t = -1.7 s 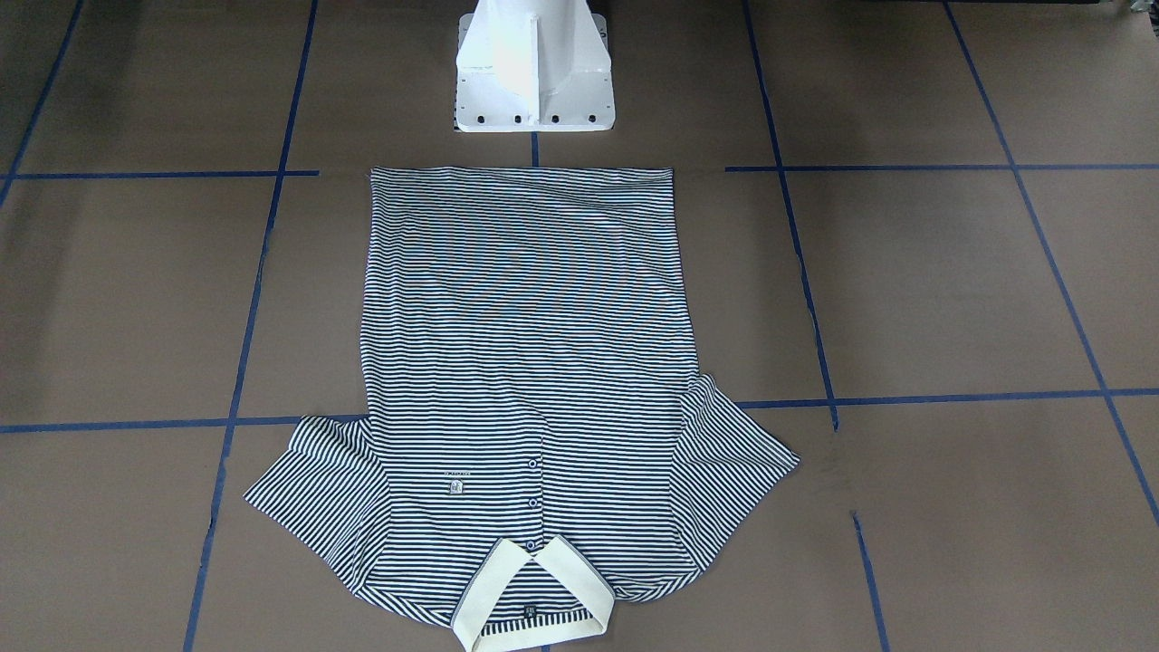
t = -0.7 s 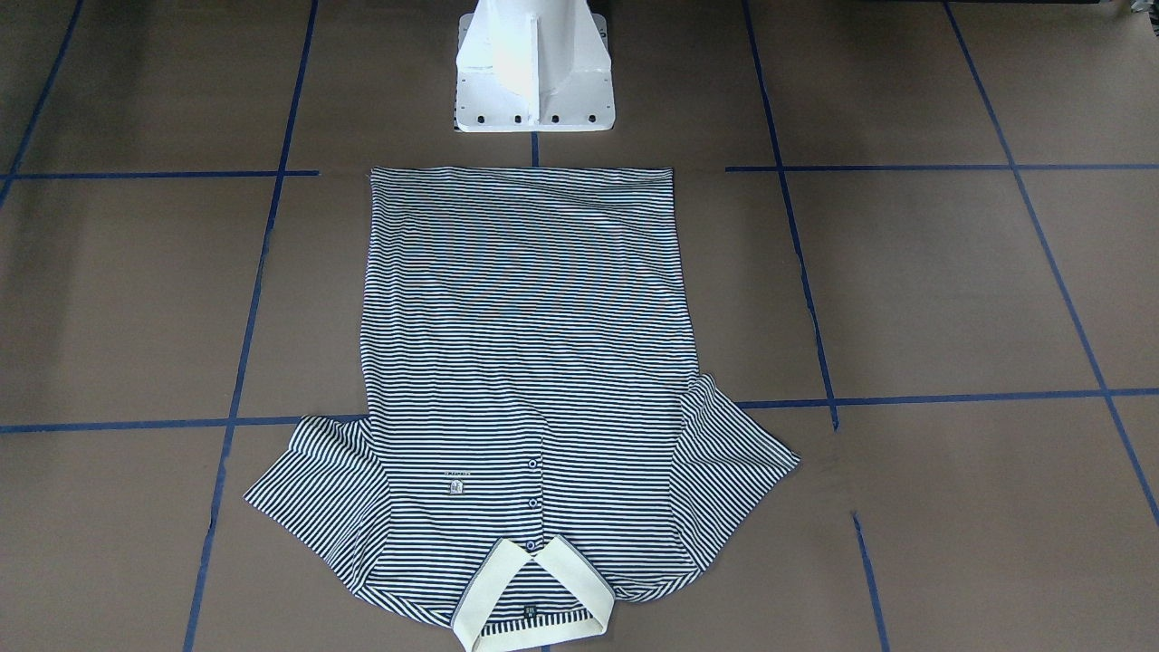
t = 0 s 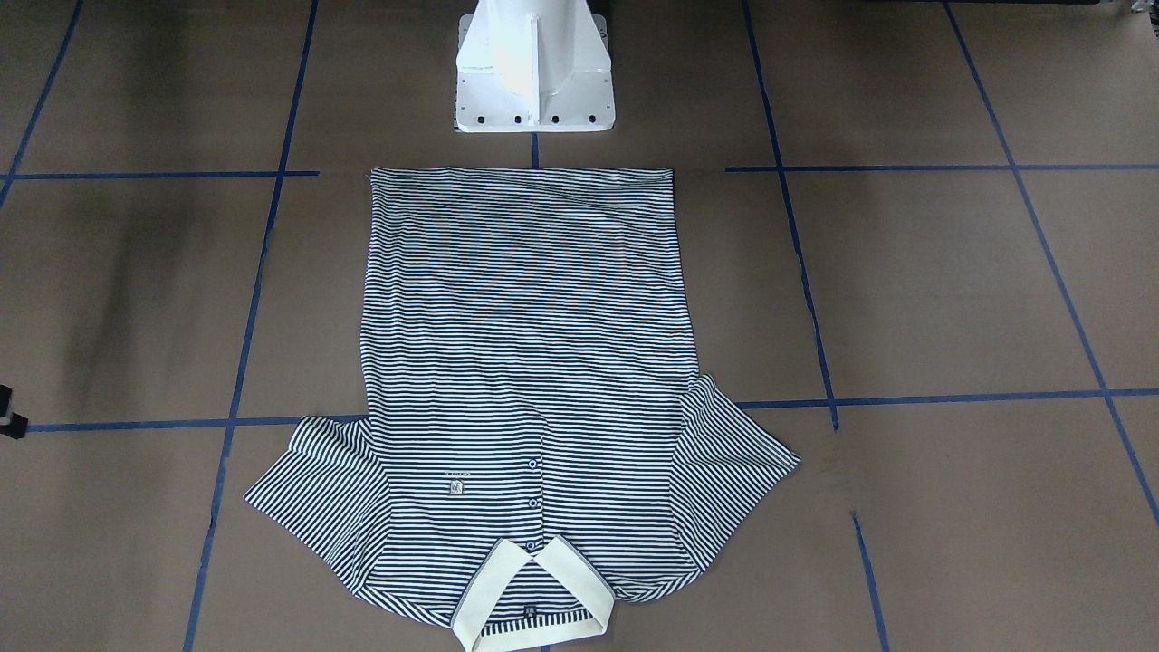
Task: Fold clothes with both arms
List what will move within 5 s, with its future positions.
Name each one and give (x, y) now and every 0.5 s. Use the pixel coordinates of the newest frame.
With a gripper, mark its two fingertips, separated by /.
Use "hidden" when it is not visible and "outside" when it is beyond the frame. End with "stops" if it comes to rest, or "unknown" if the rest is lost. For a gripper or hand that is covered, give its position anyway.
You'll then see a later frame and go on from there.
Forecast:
robot's left gripper: outside outside outside outside outside outside/(1157, 335) outside/(1157, 335) outside/(1157, 334) outside/(1157, 335) outside/(1156, 335) (1082, 383)/(1004, 374)
robot's right gripper: (11, 429)/outside (209, 458)/(134, 475) (279, 484)/(205, 500) (302, 485)/(232, 498) (295, 487)/(239, 497) (287, 494)/(266, 498) (306, 489)/(303, 490) (372, 448)/(369, 449) (444, 485)/(439, 486) (468, 493)/(427, 502) (454, 453)/(376, 463)

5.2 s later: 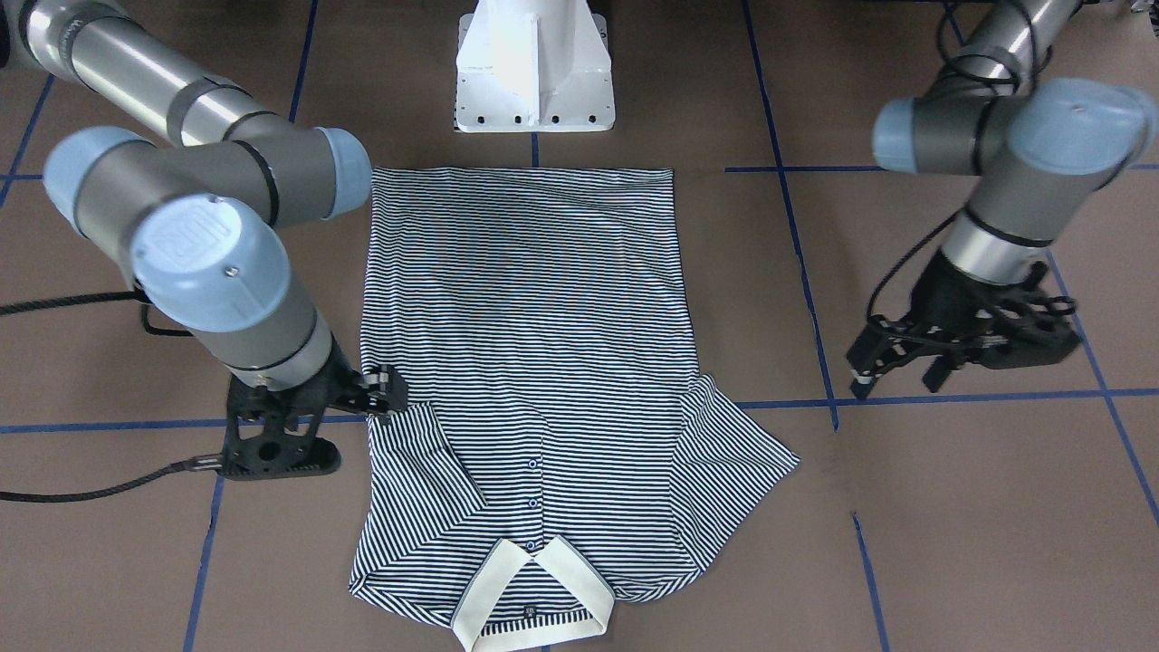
robot's left gripper: (950, 390)/(881, 394) (835, 422)/(775, 438) (814, 452)/(755, 468) (803, 449)/(746, 463) (792, 456)/(754, 465) (764, 463)/(761, 463) (707, 457)/(705, 457) (625, 478)/(623, 479) (608, 465)/(565, 478) (650, 379)/(585, 385) (719, 283)/(651, 278)
robot's right gripper: (392, 421)/(309, 427) (299, 378)/(211, 394) (292, 377)/(205, 391) (294, 380)/(208, 393) (294, 380)/(208, 394) (291, 382)/(206, 395) (286, 383)/(201, 394) (286, 382)/(201, 393) (285, 382)/(200, 392) (298, 346)/(223, 352) (369, 250)/(308, 246)

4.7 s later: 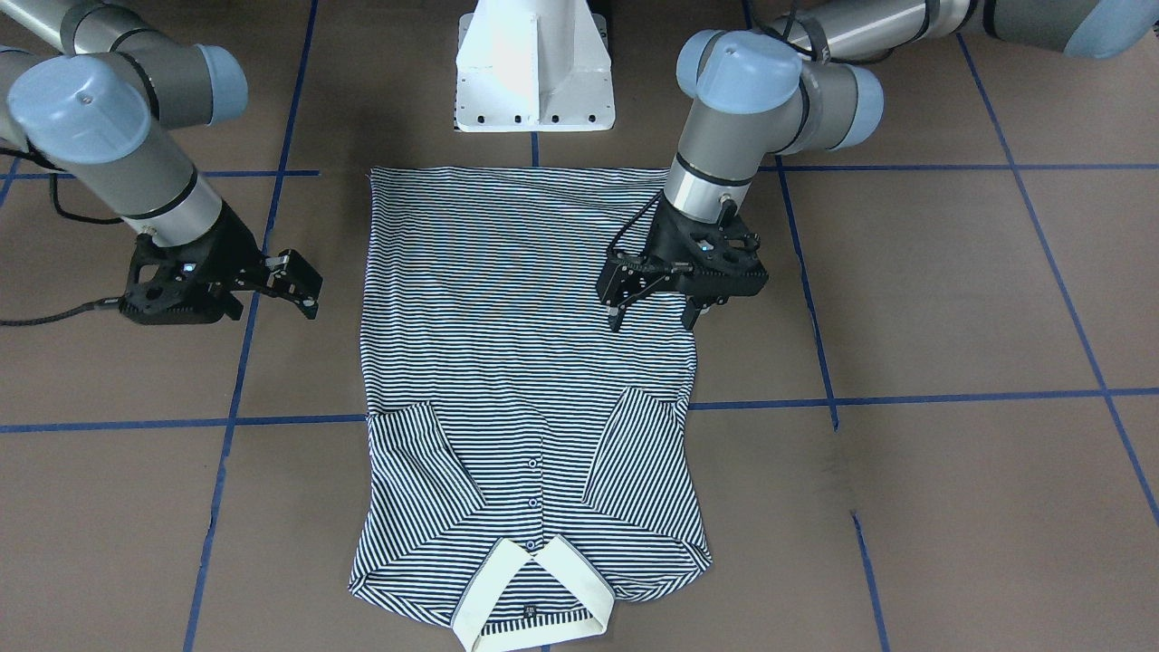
robot's left gripper: (675, 340)/(608, 341) (730, 265)/(662, 259) (728, 246)/(659, 236) (724, 240)/(654, 228) (723, 236)/(653, 224) (723, 236)/(653, 223) (724, 235)/(658, 229) (694, 189)/(644, 201) (685, 160)/(641, 179) (691, 163)/(648, 182) (691, 168)/(651, 187)
robot's right gripper: (312, 318)/(243, 320) (394, 222)/(336, 218) (416, 187)/(362, 181) (411, 185)/(357, 178) (407, 184)/(361, 178) (388, 182)/(385, 181) (389, 174)/(387, 174) stops

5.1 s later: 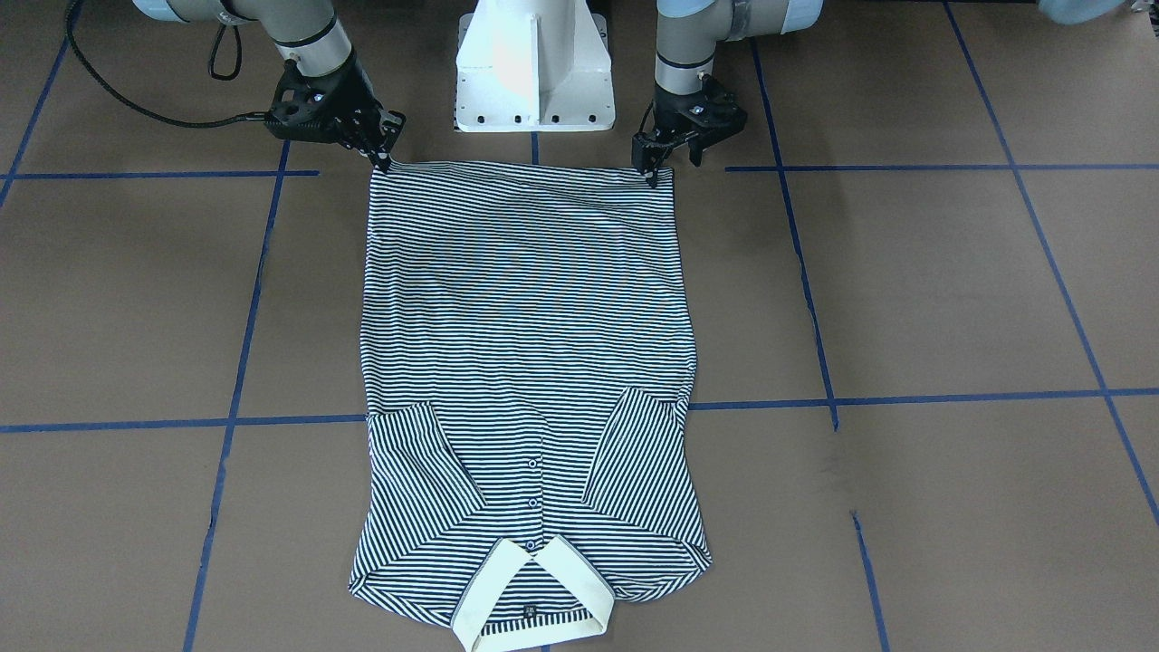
striped polo shirt: (529, 395) (529, 395) (529, 395) (527, 390) (523, 365) (518, 313) (515, 292) (517, 329) (520, 363) (521, 374) (522, 381)
robot's left gripper: (689, 168)/(649, 187) (681, 172)/(644, 189) (671, 178)/(650, 188) (658, 177)/(656, 178) (647, 140)/(645, 141) (636, 80)/(633, 80) (634, 66)/(631, 66) (649, 118)/(646, 119) (668, 237)/(665, 237) (698, 318)/(695, 318) (713, 378)/(710, 379)
robot's right gripper: (386, 169)/(384, 168) (384, 170)/(383, 169) (384, 169)/(383, 168) (383, 168)/(382, 168) (371, 140)/(369, 140) (368, 67)/(366, 67) (367, 72)/(366, 72) (367, 184)/(365, 185) (355, 310)/(353, 310) (353, 405)/(351, 405) (343, 443)/(342, 443)

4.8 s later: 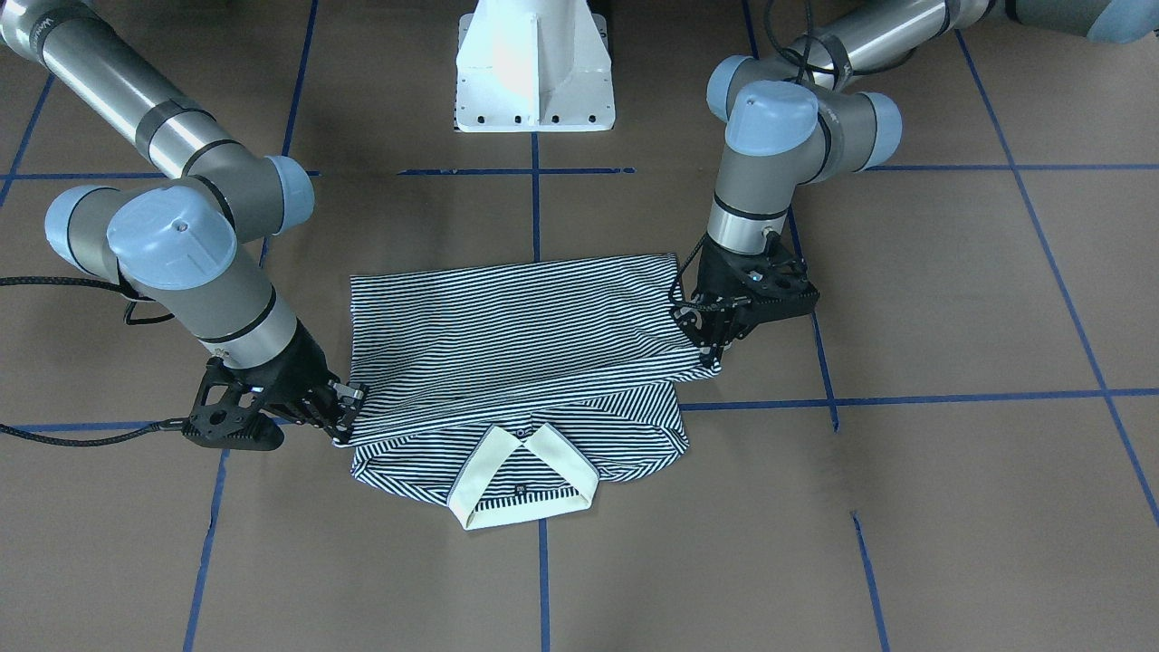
robot's left gripper: (707, 361)/(704, 362) (709, 399)/(706, 400) (704, 414)/(701, 414) (705, 411)/(687, 415) (724, 396)/(663, 410) (715, 374)/(651, 386) (714, 364)/(649, 376) stops
robot's right gripper: (348, 436)/(347, 436) (347, 448)/(345, 448) (351, 451)/(350, 451) (361, 451)/(343, 450) (379, 442)/(319, 439) (365, 355)/(301, 352) (386, 298)/(325, 293) (390, 298)/(330, 292) (387, 299)/(341, 295) (380, 298)/(352, 296) (373, 294)/(363, 293)

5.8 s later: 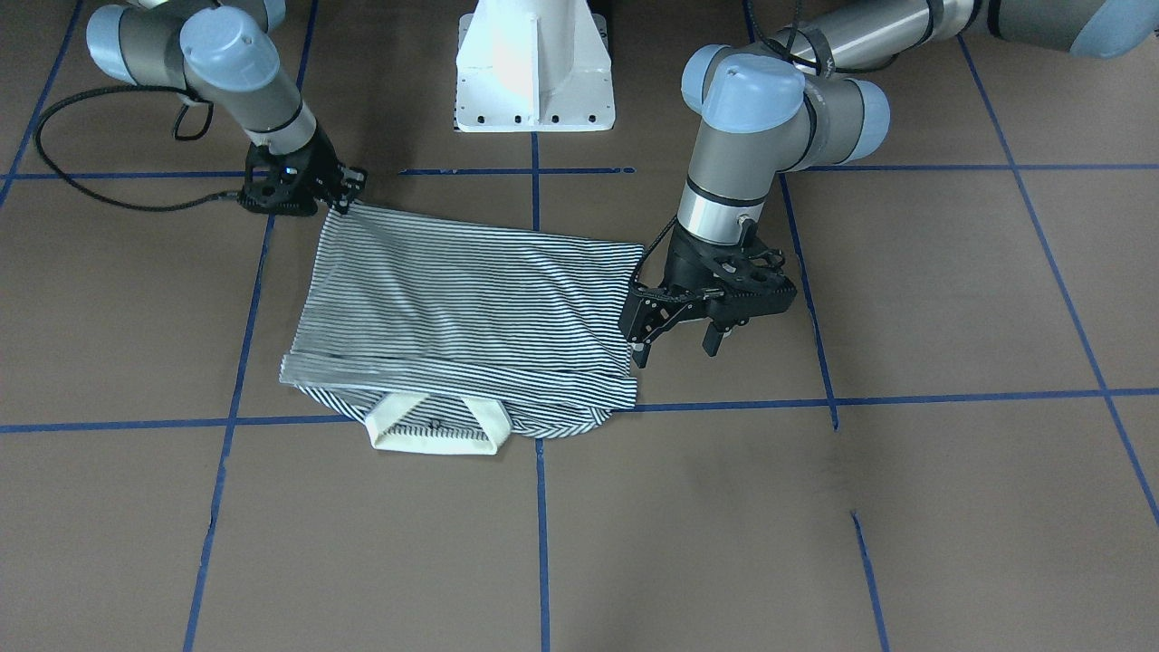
striped polo shirt: (467, 330) (450, 294) (432, 258) (427, 248) (427, 248) (427, 248) (427, 248) (427, 248) (454, 269) (481, 291) (509, 313)
robot's left gripper: (705, 355)/(640, 365) (695, 347)/(629, 354) (662, 317)/(599, 324) (627, 247)/(574, 266) (634, 232)/(586, 255) (633, 223)/(588, 245) (623, 223)/(587, 241) (605, 234)/(603, 235) (618, 254)/(617, 255) (651, 306)/(650, 307) (661, 396)/(660, 397)
robot's right gripper: (346, 203)/(343, 203) (375, 100)/(366, 99) (392, 119)/(349, 115) (392, 147)/(335, 146) (396, 154)/(337, 157) stops

